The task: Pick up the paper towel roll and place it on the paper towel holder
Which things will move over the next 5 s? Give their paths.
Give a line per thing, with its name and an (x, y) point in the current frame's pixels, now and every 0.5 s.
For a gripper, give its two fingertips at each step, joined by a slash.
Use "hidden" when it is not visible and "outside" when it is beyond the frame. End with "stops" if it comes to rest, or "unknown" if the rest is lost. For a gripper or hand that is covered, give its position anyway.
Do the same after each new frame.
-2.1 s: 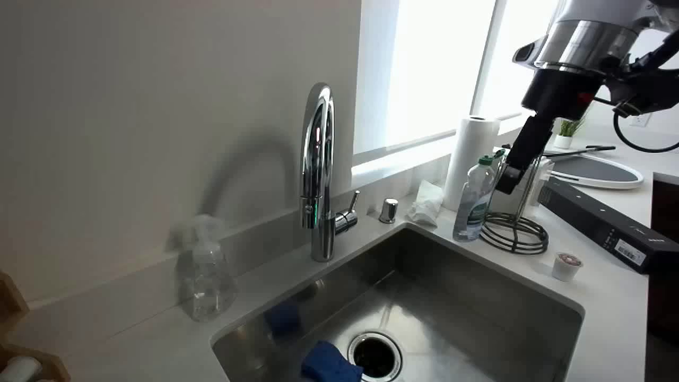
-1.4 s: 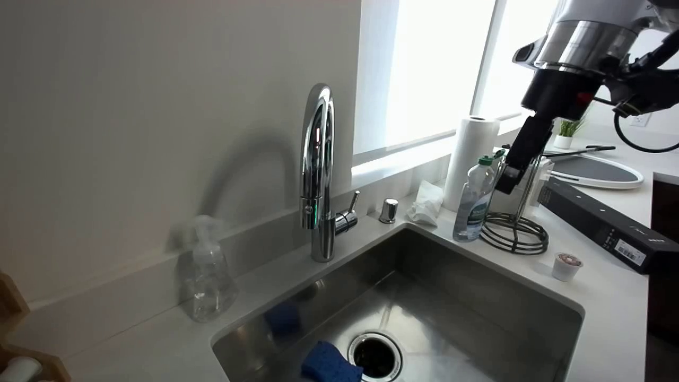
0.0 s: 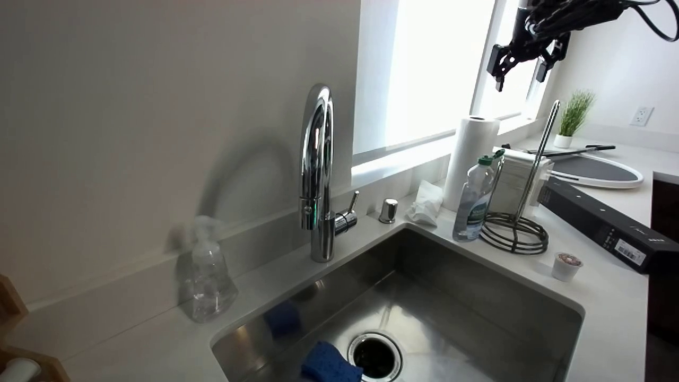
white paper towel roll: (470, 163) (470, 163) (470, 163) (470, 163) (470, 163) (470, 163) (470, 163) (472, 163) (482, 139) (494, 107) (507, 76)
gripper: (539, 80)/(500, 90) (536, 78)/(498, 88) (537, 89)/(500, 90) (526, 106)/(493, 101) (516, 110)/(486, 105) (509, 121)/(480, 118) (510, 125)/(483, 122) (504, 126)/(484, 124) (491, 127)/(484, 126) (501, 92)/(495, 91) (530, 31)/(523, 31)

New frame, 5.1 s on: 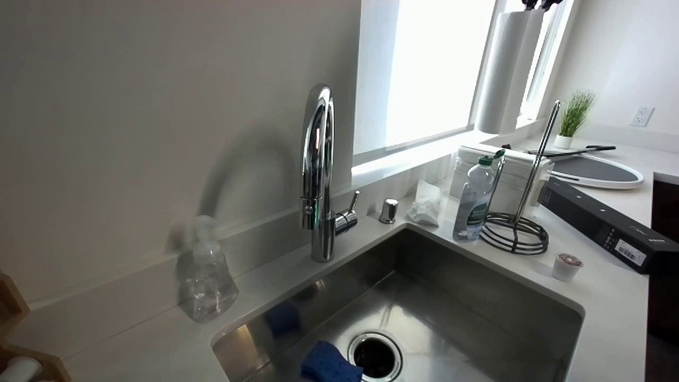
white paper towel roll: (508, 72) (542, 34) (568, 16) (591, 18) (587, 21) (582, 24) (578, 28) (580, 34) (580, 40) (577, 46) (576, 60)
gripper: (536, 24)/(529, 24) outside outside outside outside outside outside outside outside outside outside

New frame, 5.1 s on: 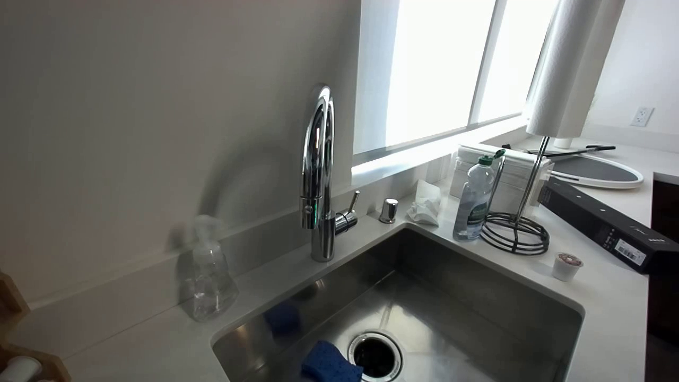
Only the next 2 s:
white paper towel roll: (576, 62) (575, 87) (541, 173) stops
gripper: outside (632, 20)/(613, 21) (669, 0)/(617, 3) outside outside

